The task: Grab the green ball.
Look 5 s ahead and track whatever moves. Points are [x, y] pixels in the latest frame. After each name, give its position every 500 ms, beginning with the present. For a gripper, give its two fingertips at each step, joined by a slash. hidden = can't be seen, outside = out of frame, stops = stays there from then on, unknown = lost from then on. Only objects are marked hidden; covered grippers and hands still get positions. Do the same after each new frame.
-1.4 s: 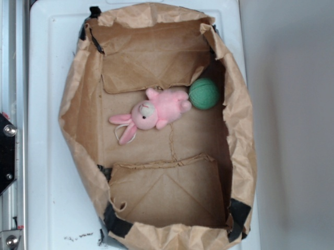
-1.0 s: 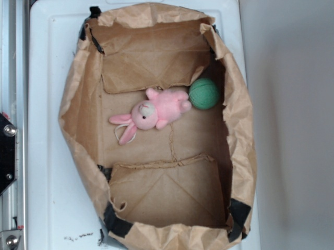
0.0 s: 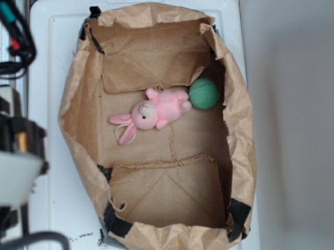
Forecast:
robot's right gripper: [31, 128]/[28, 212] [83, 122]/[79, 197] [124, 127]/[122, 196] [151, 115]/[151, 178] [171, 106]/[180, 163] [171, 104]/[186, 158] [171, 104]/[187, 158] [167, 116]/[181, 166] [171, 116]/[184, 162] [193, 115]/[209, 160] [203, 107]/[224, 149]

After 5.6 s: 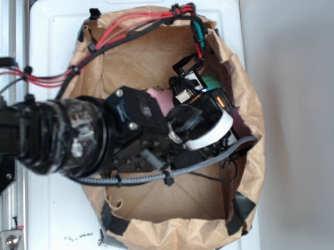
green ball: [207, 92] [206, 92] [204, 105] [204, 120] [209, 103] hidden hidden hidden hidden hidden hidden
robot's right gripper: [209, 104]/[232, 144] [207, 106]/[228, 147] [200, 106]/[219, 150] [210, 85]/[229, 130] [205, 74]/[221, 119] [187, 84]/[201, 127] [195, 88]/[210, 131] [208, 84]/[226, 125] [215, 81]/[233, 121] [217, 81]/[235, 120] [220, 89]/[234, 118]

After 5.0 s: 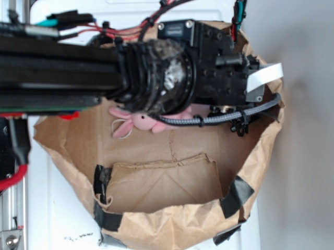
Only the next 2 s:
green ball: hidden hidden [196, 101] [170, 110] hidden
robot's right gripper: [220, 89]/[234, 118] [221, 91]/[233, 114] [201, 100]/[210, 126] [176, 108]/[182, 139] [158, 109]/[162, 142]

